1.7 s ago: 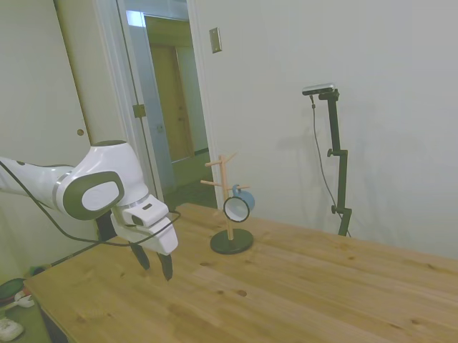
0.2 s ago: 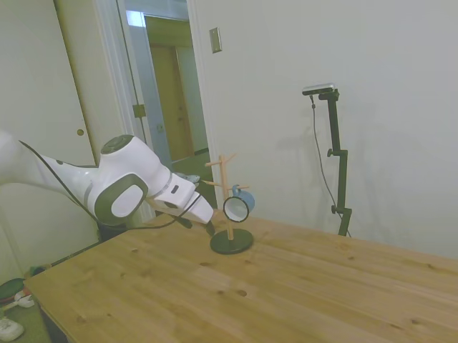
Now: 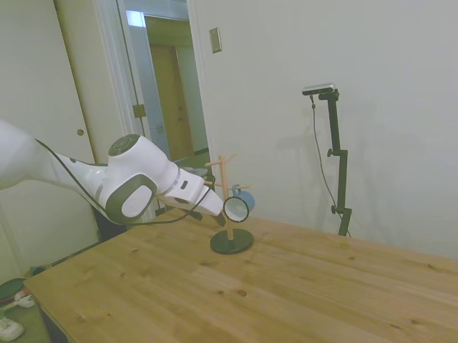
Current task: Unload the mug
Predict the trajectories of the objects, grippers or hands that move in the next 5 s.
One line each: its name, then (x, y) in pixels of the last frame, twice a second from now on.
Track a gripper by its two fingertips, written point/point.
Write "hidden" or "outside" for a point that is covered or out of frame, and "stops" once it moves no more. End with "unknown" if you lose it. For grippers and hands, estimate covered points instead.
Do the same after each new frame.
blue enamel mug: (239, 204) (239, 204) (239, 204) (239, 204) (238, 204) (238, 203) (238, 202) (236, 202) (234, 200) (229, 198) (226, 196)
gripper: (220, 226)/(199, 221) (235, 216)/(214, 212) (248, 208)/(227, 204) (254, 204)/(233, 201) (258, 204)/(236, 204) (254, 199)/(233, 198) (253, 199)/(233, 198) (249, 199)/(237, 198) (244, 198)/(241, 198) (242, 197)/(242, 197) (235, 195)/(235, 195)

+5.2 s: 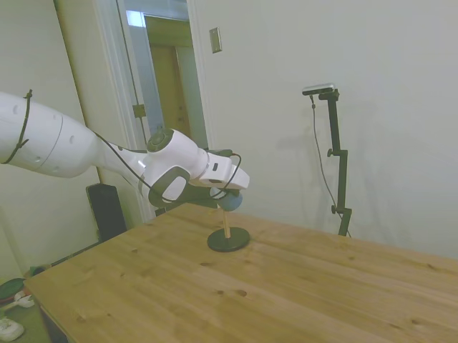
blue enamel mug: (226, 196) (230, 201) (235, 206) (224, 230) (212, 249) (204, 267) (206, 278) (210, 282) stops
gripper: (236, 194)/(236, 194) (244, 193)/(244, 193) (247, 203)/(247, 203) (234, 225)/(234, 225) (227, 250)/(227, 250) (215, 267)/(215, 267) (217, 280)/(217, 280) (223, 285)/(223, 285) (222, 287)/(222, 287) (225, 288)/(219, 286) (230, 289)/(214, 284)

